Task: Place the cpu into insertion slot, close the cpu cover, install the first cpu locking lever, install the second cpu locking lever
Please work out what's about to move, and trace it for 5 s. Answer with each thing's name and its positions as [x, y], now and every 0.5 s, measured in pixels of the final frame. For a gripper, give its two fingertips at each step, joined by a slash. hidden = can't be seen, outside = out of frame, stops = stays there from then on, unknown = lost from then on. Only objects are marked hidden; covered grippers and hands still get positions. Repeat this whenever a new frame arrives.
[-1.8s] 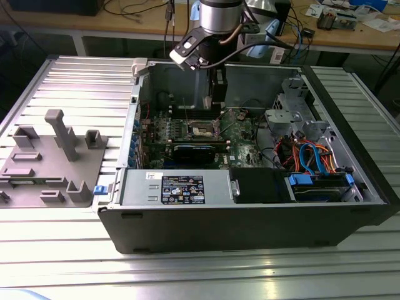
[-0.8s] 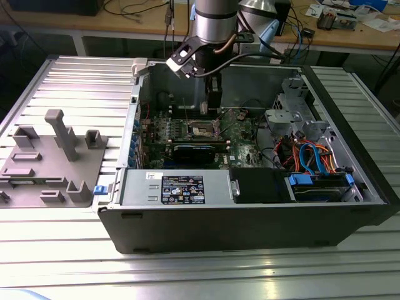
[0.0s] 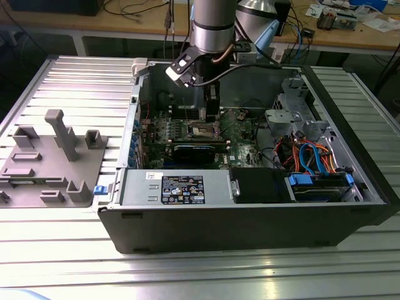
silver square CPU: [208, 114] [208, 114] [208, 114] [208, 114] [208, 115] [206, 118] [205, 121] [203, 124] [202, 127] stops
gripper: [210, 123]/[209, 111] [210, 123]/[209, 112] [210, 123]/[209, 112] [210, 124]/[209, 112] [210, 125]/[209, 113] [210, 127]/[208, 116] [207, 132]/[206, 120] [204, 136]/[203, 124] stops

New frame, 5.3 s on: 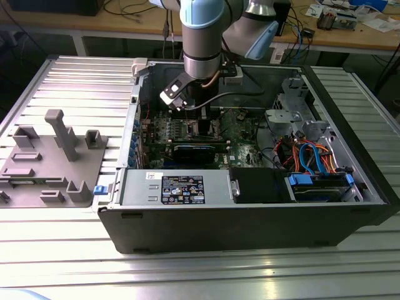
gripper: [203, 138]/[203, 126] [203, 138]/[202, 126] [203, 138]/[202, 126] [203, 138]/[202, 126] [203, 139]/[202, 125] [203, 138]/[202, 125] [203, 137]/[203, 123] [204, 134]/[203, 121] [203, 132]/[203, 121] [203, 128]/[203, 125] [202, 126]/[202, 126]

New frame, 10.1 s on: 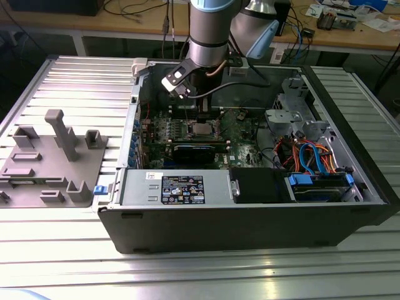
gripper: [201, 124]/[201, 124] [201, 123]/[201, 123] [201, 122]/[201, 122] [202, 120]/[202, 120] [202, 118]/[202, 118] [202, 116]/[202, 116] [202, 114]/[202, 113] [202, 114]/[202, 113] [202, 111]/[202, 111] [203, 108]/[203, 108] [203, 107]/[203, 106]

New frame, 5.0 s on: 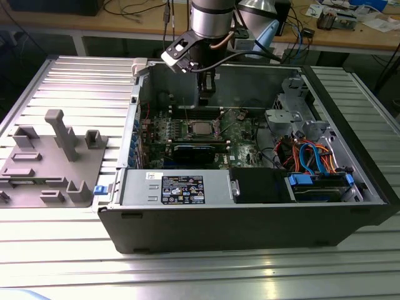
gripper: [203, 107]/[203, 106] [203, 107]/[203, 106] [203, 107]/[203, 106] [205, 107]/[205, 106] [207, 107]/[207, 107] [210, 107]/[210, 107] [213, 107]/[213, 107] [215, 107]/[215, 107] [215, 108]/[215, 108] [219, 110]/[219, 109] [222, 111]/[222, 110]

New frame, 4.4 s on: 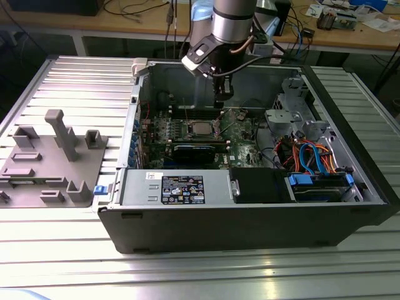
gripper: [218, 109]/[218, 109] [222, 110]/[222, 110] [225, 112]/[225, 111] [229, 112]/[229, 112] [236, 113]/[236, 113] [240, 114]/[240, 114] [241, 116]/[241, 116] [241, 118]/[241, 118] [239, 117]/[239, 117] stops

